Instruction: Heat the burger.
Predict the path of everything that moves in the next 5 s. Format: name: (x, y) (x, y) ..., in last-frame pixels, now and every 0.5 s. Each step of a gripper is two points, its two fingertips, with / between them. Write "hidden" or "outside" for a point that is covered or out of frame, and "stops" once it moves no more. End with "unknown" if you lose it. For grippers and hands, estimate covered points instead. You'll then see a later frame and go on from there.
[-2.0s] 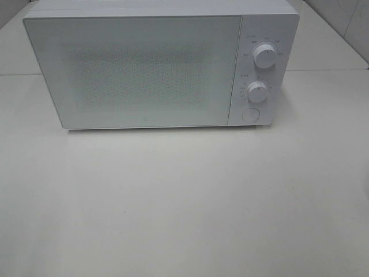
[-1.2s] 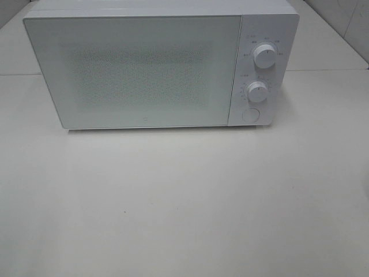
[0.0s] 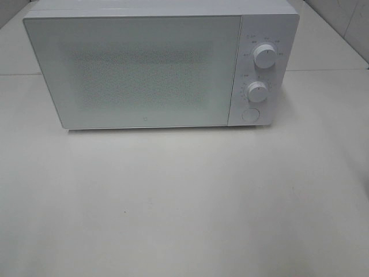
white microwave door: (140, 74) (140, 74) (140, 74) (140, 74) (140, 74) (140, 74) (140, 74) (140, 74) (140, 74) (140, 75) (119, 103)
black robot gripper: outside outside (282, 79)/(284, 83) (283, 101)/(284, 105) (279, 120)/(279, 123) (263, 114)/(263, 117) (257, 112)/(257, 115) (252, 113)/(252, 117) (249, 113)/(249, 116) (245, 113)/(245, 116) (243, 113)/(243, 116)

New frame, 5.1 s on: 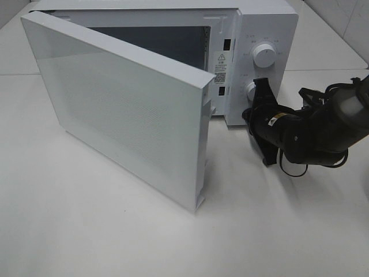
white microwave door: (114, 110) (104, 116) (94, 122) (88, 125) stops
black robot gripper: (243, 113)/(243, 116) (248, 115)/(249, 119) (254, 118)/(254, 121) (263, 114)/(264, 119) (281, 99)/(281, 110) (357, 128)/(364, 140) outside outside outside outside outside

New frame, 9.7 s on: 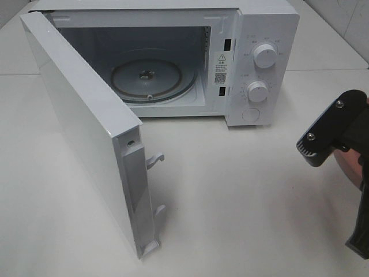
pink plate: (368, 149) (343, 142) (313, 137) (273, 137) (250, 120) (249, 110) (239, 107) (209, 119) (182, 106) (163, 98) (150, 93)
burger: hidden hidden (315, 112) (267, 113) (241, 99) (240, 91) (229, 87) (199, 103) (175, 89) (156, 81) (144, 77)
black robot gripper: outside outside (334, 159)/(333, 170) (307, 156)/(306, 166) (292, 141)/(292, 150) (292, 142)/(295, 150) (282, 141)/(287, 147) (252, 148)/(257, 155) (221, 124)/(223, 132) (197, 110)/(199, 117) (180, 102)/(182, 109)

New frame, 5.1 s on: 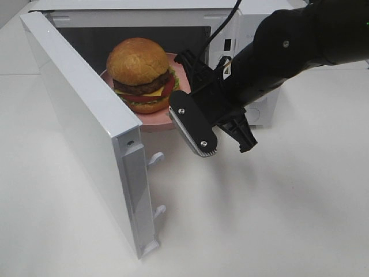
pink plate: (148, 92) (137, 97) (132, 82) (134, 74) (138, 68) (147, 61) (148, 64) stops
burger: (141, 76) (131, 82) (129, 65) (131, 58) (136, 54) (144, 49) (144, 51) stops
black robot gripper: (177, 101)/(179, 108) (164, 103)/(165, 110) (156, 87)/(157, 94) (153, 80)/(155, 86) (154, 74)/(156, 81) (161, 69)/(163, 76) (161, 69)/(163, 79) (161, 65)/(164, 84) (170, 57)/(176, 92) (176, 52)/(182, 106) (227, 66)/(217, 115)

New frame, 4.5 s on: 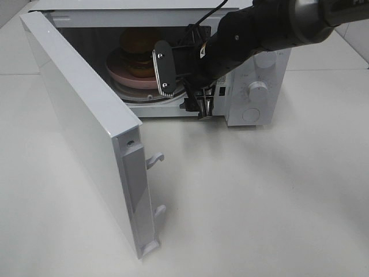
black robot gripper: (176, 52)/(182, 106) (227, 66)/(217, 115) (278, 81)/(252, 125) (319, 92)/(280, 132) outside outside outside outside outside outside outside

